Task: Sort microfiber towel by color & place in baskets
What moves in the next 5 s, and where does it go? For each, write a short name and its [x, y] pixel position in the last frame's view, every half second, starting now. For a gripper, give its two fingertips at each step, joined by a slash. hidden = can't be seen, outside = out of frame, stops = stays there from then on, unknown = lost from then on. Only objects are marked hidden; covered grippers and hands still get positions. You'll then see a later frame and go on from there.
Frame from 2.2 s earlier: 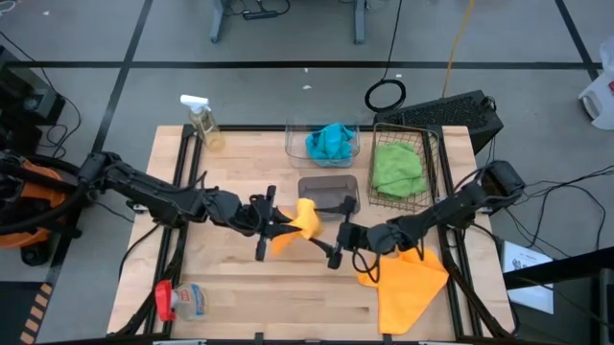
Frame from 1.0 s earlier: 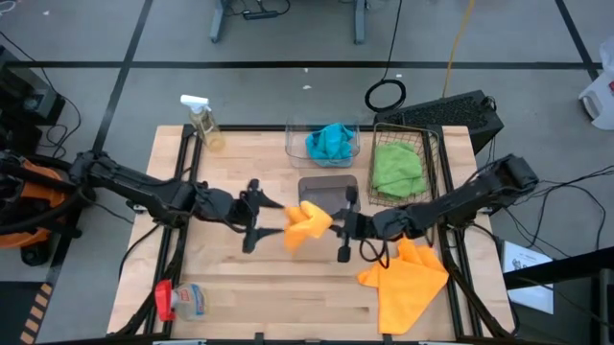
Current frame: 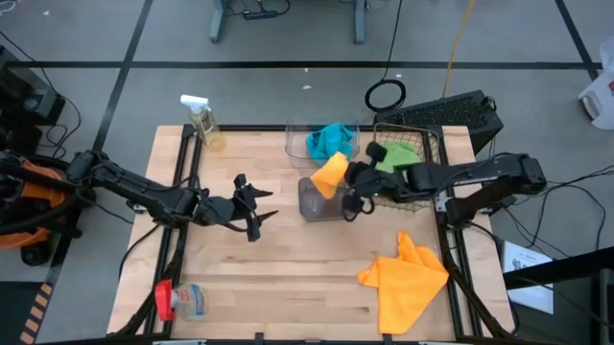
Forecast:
orange microfiber towel: [331, 175] [323, 183] [315, 190] [318, 194] [321, 198] [323, 198] [325, 198] stops
robot's left gripper: [273, 194]/[278, 211] [277, 182]/[281, 198] [277, 182]/[281, 199] [277, 187]/[280, 203] [278, 192]/[280, 208] stops
robot's right gripper: [344, 170]/[344, 169] [327, 181]/[327, 180] [325, 186]/[325, 185] [329, 197]/[329, 197] [331, 205]/[332, 204] [330, 207]/[336, 197] [333, 209]/[339, 197] [330, 201]/[331, 200] [329, 201]/[332, 198] [316, 197]/[324, 187] [321, 198]/[322, 197]

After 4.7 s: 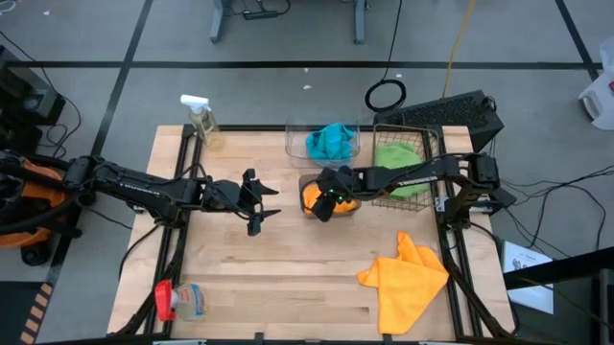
orange microfiber towel: [405, 283] [405, 283] [405, 283] [405, 283] [405, 283] [404, 282] [404, 282] [403, 283] [397, 283] [388, 284] [388, 284]
robot's left gripper: [278, 194]/[280, 210] [278, 195]/[280, 212] [278, 208]/[278, 225] [273, 225]/[273, 243] [280, 239]/[280, 257] [282, 245]/[281, 264] stops
robot's right gripper: [317, 199]/[322, 192] [322, 199]/[322, 198] [318, 196]/[319, 194] [340, 245]/[342, 241] [369, 282]/[374, 275] [374, 291]/[386, 278] [373, 292]/[385, 280] [374, 292]/[387, 281] [370, 291]/[376, 286] [369, 290]/[377, 282] [391, 290]/[405, 274]

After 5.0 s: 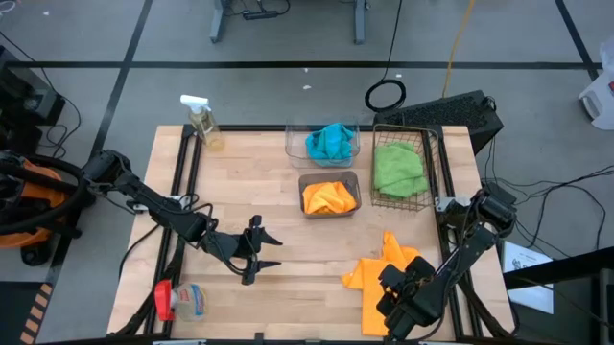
orange microfiber towel: [388, 284] [386, 284] [378, 280] [363, 274] [353, 263] [345, 250] [332, 241] [326, 227] [323, 214] [320, 210] [319, 203]
robot's left gripper: [282, 245]/[281, 264] [282, 245]/[280, 264] [284, 244]/[281, 263] [291, 231]/[289, 249] [293, 234]/[292, 253] [303, 243]/[301, 262] [304, 241]/[303, 261] [304, 242]/[302, 262] [292, 228]/[292, 248] [284, 199]/[289, 216] [271, 192]/[276, 208]
robot's right gripper: [391, 290]/[405, 274] [387, 296]/[398, 282] [388, 284]/[388, 284] [370, 278]/[371, 278] [363, 259]/[363, 259] [353, 246]/[353, 246] [338, 234]/[338, 234] [331, 217]/[331, 217] [332, 203]/[332, 203] [327, 194]/[327, 194] [321, 190]/[321, 190]

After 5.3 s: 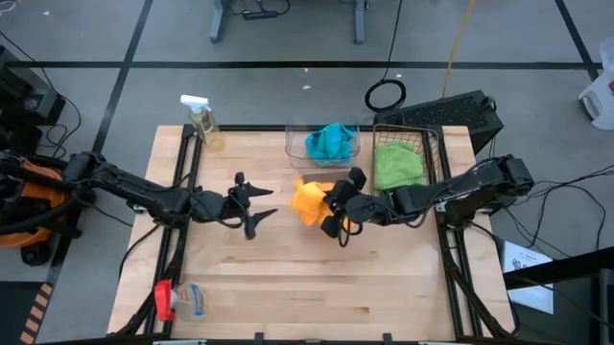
orange microfiber towel: [316, 203] [312, 213] [315, 216] [310, 222] [308, 230] [306, 238] [303, 240] [300, 243] [299, 236] [298, 231] [305, 227]
robot's left gripper: [273, 193]/[277, 210] [283, 199]/[284, 216] [295, 199]/[296, 225] [303, 212]/[303, 218] [301, 220]/[301, 221] [297, 234]/[297, 235] [295, 233]/[295, 234] [296, 231]/[296, 233] [295, 236]/[295, 238] [295, 237]/[294, 239] [296, 232]/[293, 243]
robot's right gripper: [319, 193]/[319, 193] [314, 204]/[314, 204] [313, 206]/[314, 206] [308, 211]/[309, 210] [325, 237]/[330, 220] [315, 243]/[321, 222] [313, 247]/[313, 246] [301, 248]/[301, 245] [298, 251]/[304, 229] [295, 235]/[298, 225] [299, 230]/[299, 230]

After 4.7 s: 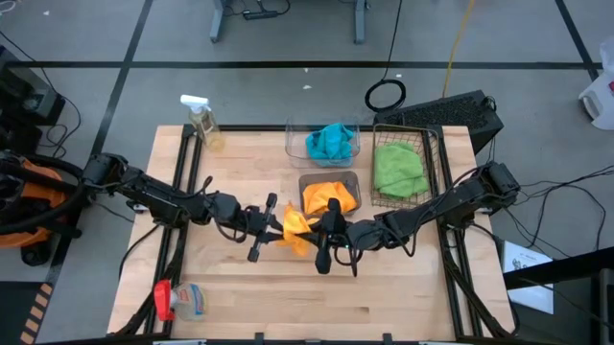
orange microfiber towel: [297, 231] [310, 225] [325, 207] [327, 199] [325, 195] [326, 196] [327, 197] [331, 196] stops
robot's left gripper: [295, 237]/[294, 239] [295, 219]/[292, 237] [276, 199]/[278, 218] [272, 193]/[275, 212] stops
robot's right gripper: [296, 231]/[297, 229] [307, 225]/[307, 225] [329, 209]/[329, 208] [330, 185]/[331, 184] [321, 187]/[322, 187] [320, 194]/[320, 193] [317, 195]/[320, 191] [321, 194]/[331, 182] [325, 194]/[336, 180] [325, 187]/[335, 172] [332, 189]/[342, 169]

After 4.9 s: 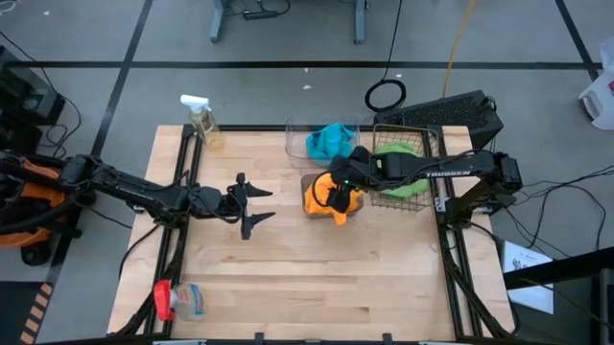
robot's right gripper: [328, 188]/[339, 169] [332, 188]/[339, 166] [313, 200]/[313, 187] [309, 198]/[311, 187] [331, 200]/[333, 196] [334, 187]/[334, 187] [336, 192]/[336, 191] [333, 192]/[333, 192] [329, 215]/[331, 202] [327, 225]/[327, 207] [327, 214]/[327, 214]

